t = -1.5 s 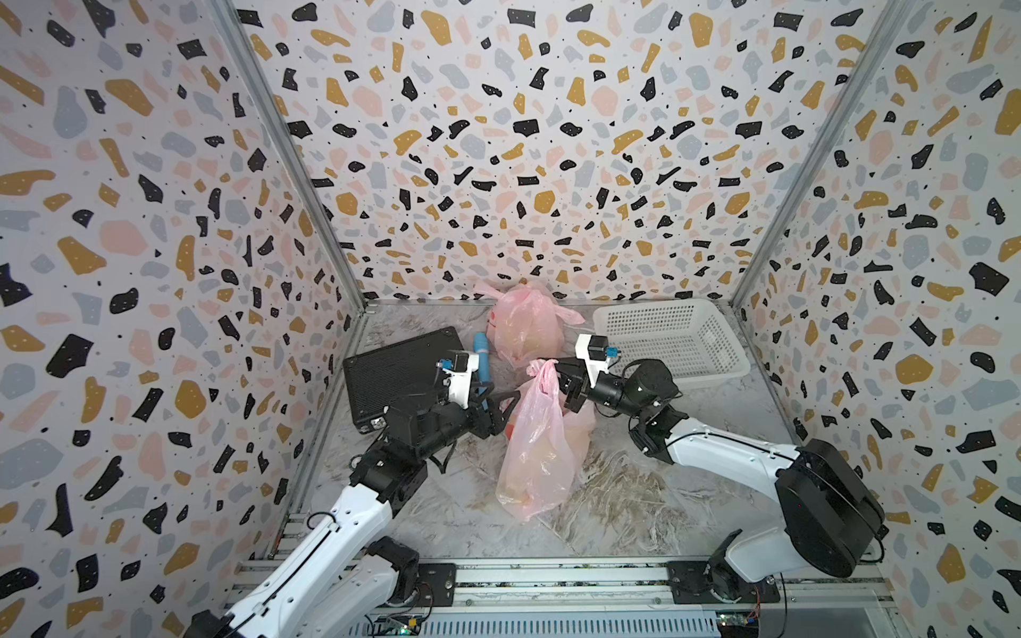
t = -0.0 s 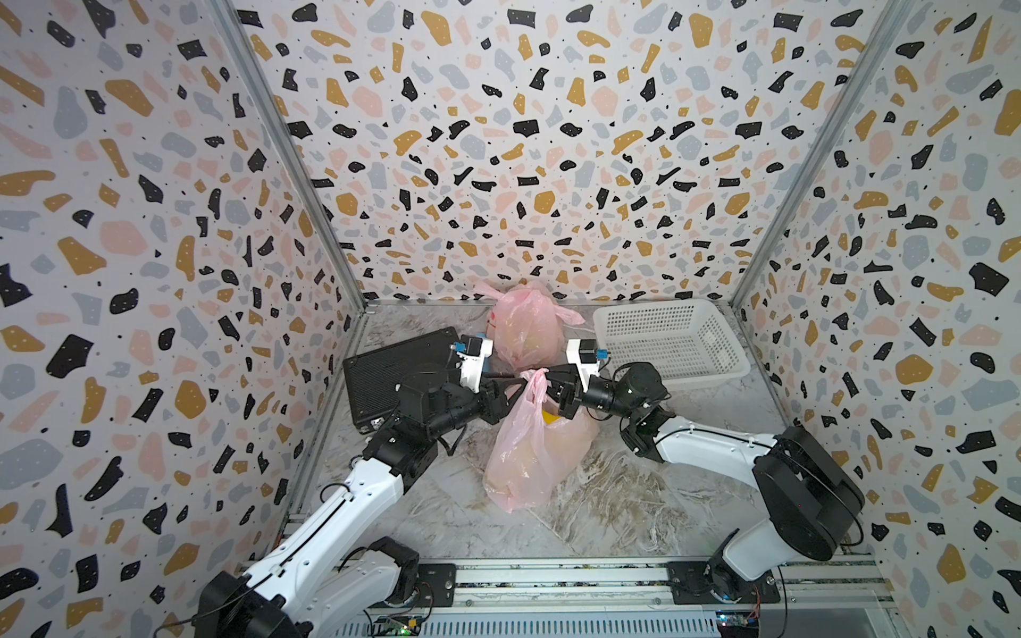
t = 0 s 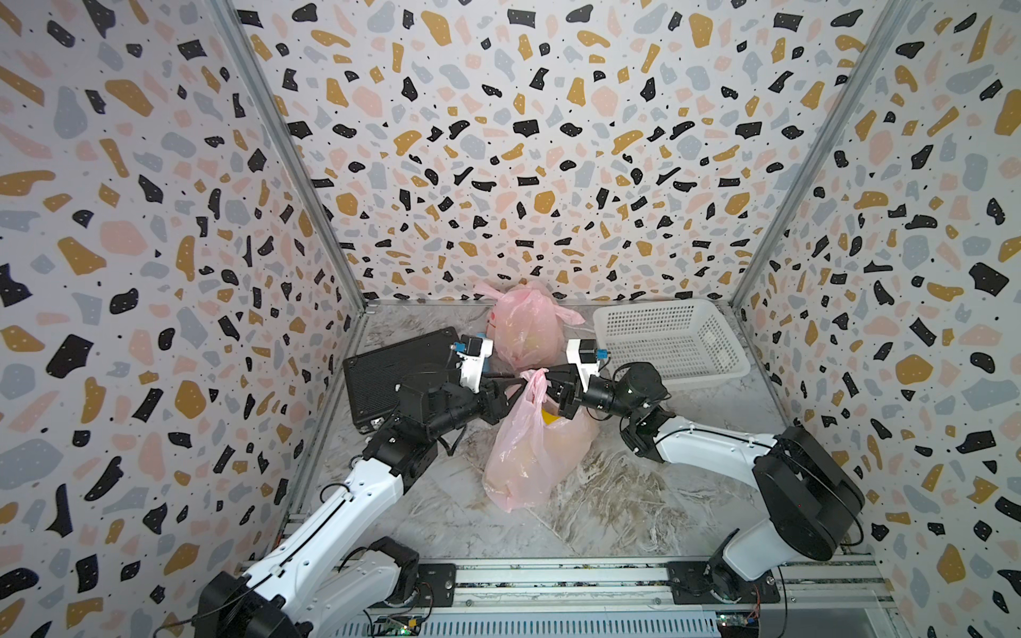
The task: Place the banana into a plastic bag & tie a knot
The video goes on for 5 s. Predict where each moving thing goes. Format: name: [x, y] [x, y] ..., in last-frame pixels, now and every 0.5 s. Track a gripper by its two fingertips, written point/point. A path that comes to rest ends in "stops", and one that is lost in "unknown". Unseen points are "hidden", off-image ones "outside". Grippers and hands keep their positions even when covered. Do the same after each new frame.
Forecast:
yellow banana: [549, 421] [546, 420] [543, 418] [541, 418] [539, 419] [540, 422] [541, 423] [541, 424] [541, 425] [541, 438] [541, 451]
robot's left gripper: [514, 376]/[526, 381] [520, 379]/[521, 380] [510, 386]/[510, 386] [508, 385]/[509, 385] [509, 392]/[509, 392] [511, 395]/[512, 395] [511, 395]/[512, 395] [512, 395]/[512, 395] [512, 395]/[512, 395] [491, 389]/[491, 389] [475, 386]/[476, 386]
robot's right gripper: [527, 372]/[527, 372] [525, 374]/[525, 374] [521, 383]/[522, 379] [538, 391]/[543, 379] [552, 416]/[555, 407] [537, 429]/[540, 419] [526, 425]/[530, 415] [523, 422]/[527, 412] [523, 411]/[526, 406] [548, 405]/[548, 404] [585, 412]/[585, 412]

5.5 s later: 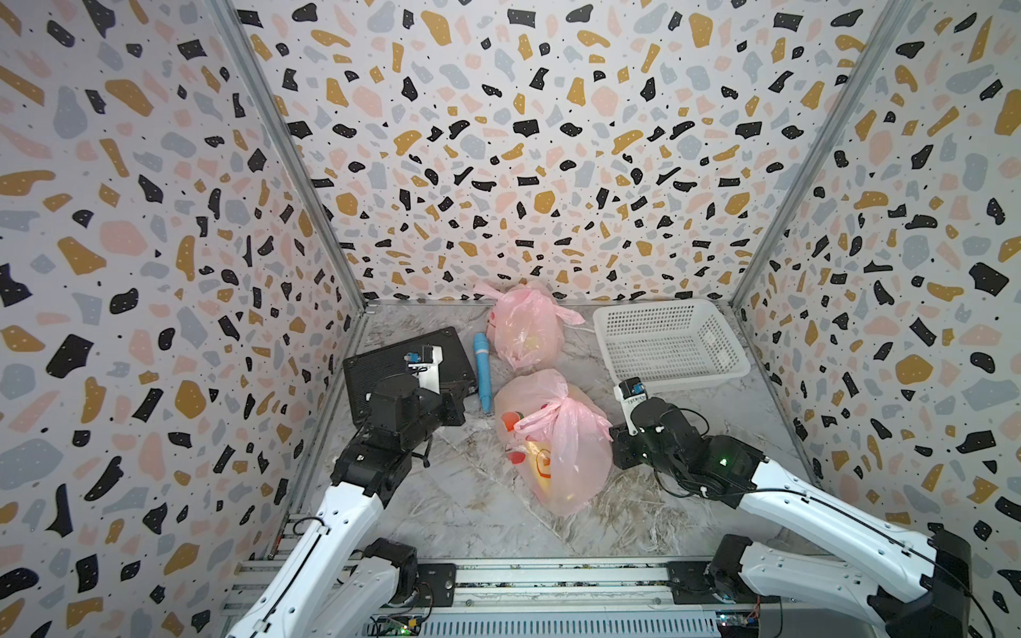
robot's left gripper: [466, 384]/[466, 384] [488, 400]/[508, 400] [527, 431]/[542, 432] [527, 429]/[542, 429] [514, 408]/[515, 408] [486, 413]/[487, 413] [478, 376]/[479, 376] [476, 347]/[476, 347] [474, 397]/[474, 396] [468, 370]/[468, 370] [455, 385]/[468, 379]
robot's right gripper: [610, 431]/[611, 431] [609, 434]/[609, 434] [606, 436]/[606, 436] [604, 434]/[604, 434] [609, 430]/[610, 430] [633, 424]/[634, 424] [633, 411]/[633, 411] [636, 396]/[636, 396] [619, 432]/[619, 432] [612, 425]/[612, 425] [605, 439]/[610, 439]

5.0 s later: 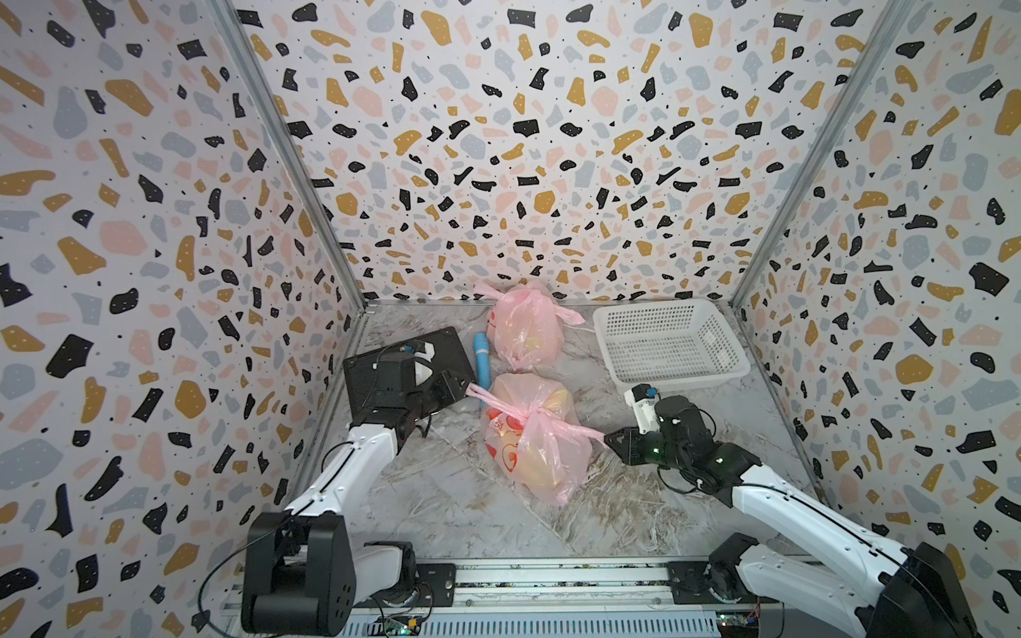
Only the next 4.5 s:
robot's left gripper: [455, 385]/[468, 379] [408, 385]/[445, 373] [392, 420]/[433, 408] [390, 418]/[432, 412] [391, 407]/[432, 400] [403, 397]/[443, 396] [405, 398]/[444, 397] [401, 398]/[440, 396] [395, 404]/[436, 401] [392, 403]/[432, 398]
robot's right gripper: [605, 439]/[610, 439] [633, 416]/[671, 404] [648, 422]/[691, 410] [688, 405]/[732, 412] [680, 405]/[721, 409] [680, 393]/[720, 397] stops

